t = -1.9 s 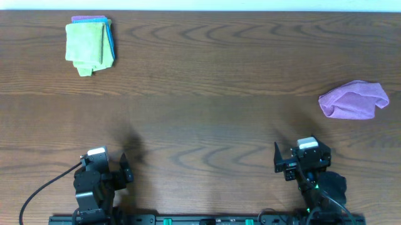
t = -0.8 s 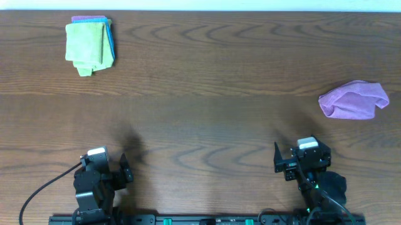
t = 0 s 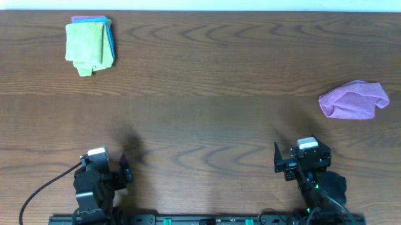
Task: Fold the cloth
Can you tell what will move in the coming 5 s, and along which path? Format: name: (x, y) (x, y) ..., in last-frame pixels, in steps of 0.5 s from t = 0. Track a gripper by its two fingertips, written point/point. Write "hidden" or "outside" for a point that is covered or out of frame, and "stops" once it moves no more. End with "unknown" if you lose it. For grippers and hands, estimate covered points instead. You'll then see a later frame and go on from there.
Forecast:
purple cloth: (353, 100) (353, 100) (353, 100) (353, 100) (353, 100) (350, 99) (346, 96) (323, 55) (262, 30) (239, 21) (205, 73)
robot's right gripper: (276, 144)/(310, 136) (276, 135)/(312, 127) (304, 103)/(340, 109) (326, 86)/(350, 100) (345, 95)/(364, 113) (332, 81)/(346, 93) (332, 77)/(335, 79) (343, 19)/(343, 19) outside outside (231, 20)/(234, 20)

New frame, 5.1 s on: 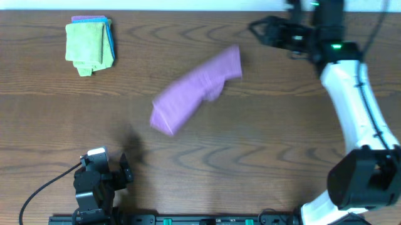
purple cloth: (195, 91) (196, 103) (196, 105) (196, 105) (197, 105) (208, 106) (219, 108) (224, 108) stops
robot's right gripper: (253, 25)/(266, 29) (242, 61)/(265, 60) (241, 89)/(241, 89) (236, 91)/(236, 91) (239, 97)/(239, 97) (262, 111)/(262, 111) (263, 111)/(271, 112) (264, 109)/(276, 110) (265, 106)/(265, 106) (265, 104)/(271, 103) (260, 105)/(267, 103)

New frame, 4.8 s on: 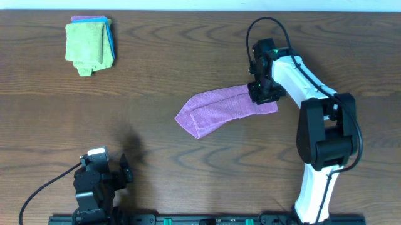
purple cloth: (224, 108) (224, 108) (224, 108) (225, 108) (231, 92) (240, 65) (249, 39) (210, 45) (213, 62) (228, 71) (228, 71)
robot's right gripper: (259, 103)/(265, 101) (262, 104)/(266, 103) (262, 109)/(269, 107) (269, 107)/(276, 106) (273, 110)/(273, 110) (274, 63)/(274, 63) (261, 5)/(261, 5) (211, 7)/(211, 7) (268, 33)/(298, 31) (258, 37)/(259, 37) (232, 41)/(232, 41)

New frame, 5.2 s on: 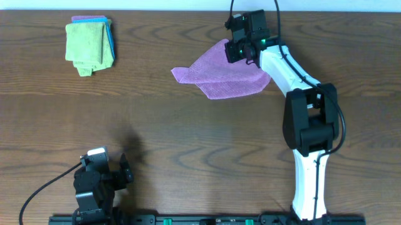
purple cloth: (228, 71) (233, 71) (237, 71) (254, 71) (264, 71) stops
robot's left gripper: (93, 162)/(124, 156) (93, 162)/(124, 156) (93, 162)/(124, 156) (93, 162)/(124, 156) (93, 162)/(124, 156) (93, 162)/(124, 156) (93, 162)/(124, 156) (93, 162)/(124, 156) (102, 144)/(132, 141) (101, 129)/(132, 130) (117, 123)/(144, 128)
robot's right gripper: (228, 48)/(228, 48) (226, 53)/(226, 53) (252, 54)/(252, 54) (286, 60)/(286, 60) (284, 57)/(303, 62) (313, 14)/(342, 18) (315, 43)/(348, 48) (304, 67)/(336, 71) (303, 55)/(337, 58) stops

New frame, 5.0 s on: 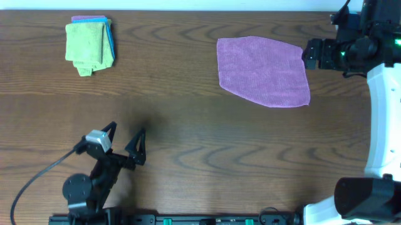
purple cloth: (264, 71) (264, 71) (264, 71) (264, 71) (264, 71) (264, 71) (263, 71) (235, 69) (224, 69) stops
robot's left gripper: (117, 123)/(144, 128) (156, 102)/(178, 109) (195, 64)/(215, 70) (232, 58)/(233, 58) (230, 58)/(231, 58) (227, 66)/(227, 67) (222, 68)/(222, 69) (193, 65)/(193, 65) (186, 67)/(186, 67) (183, 57)/(183, 57) (184, 76)/(185, 76)
robot's right gripper: (302, 56)/(337, 58) (304, 49)/(338, 51) (320, 40)/(357, 43) (328, 39)/(364, 42) (327, 39)/(364, 42) (327, 40)/(363, 43) (326, 41)/(362, 45) (312, 58)/(344, 61) (277, 79)/(303, 80) (274, 78)/(300, 78) (274, 79)/(300, 80)

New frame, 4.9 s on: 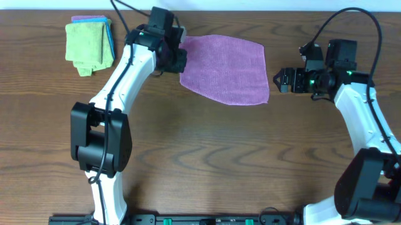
robot's left gripper: (182, 68)/(182, 68) (180, 89)/(180, 89) (173, 70)/(193, 69) (173, 69)/(192, 64) (175, 74)/(193, 67) (177, 73)/(194, 64) (182, 72)/(197, 63) (185, 76)/(199, 66) (178, 81)/(191, 70) (197, 83)/(212, 75) (208, 77)/(218, 68)
robot's right gripper: (274, 79)/(300, 79) (273, 82)/(299, 83) (272, 83)/(297, 85) (271, 83)/(293, 84) (264, 78)/(264, 78) (255, 84)/(255, 84) (254, 86)/(254, 86) (255, 88)/(255, 88) (255, 89)/(255, 89) stops

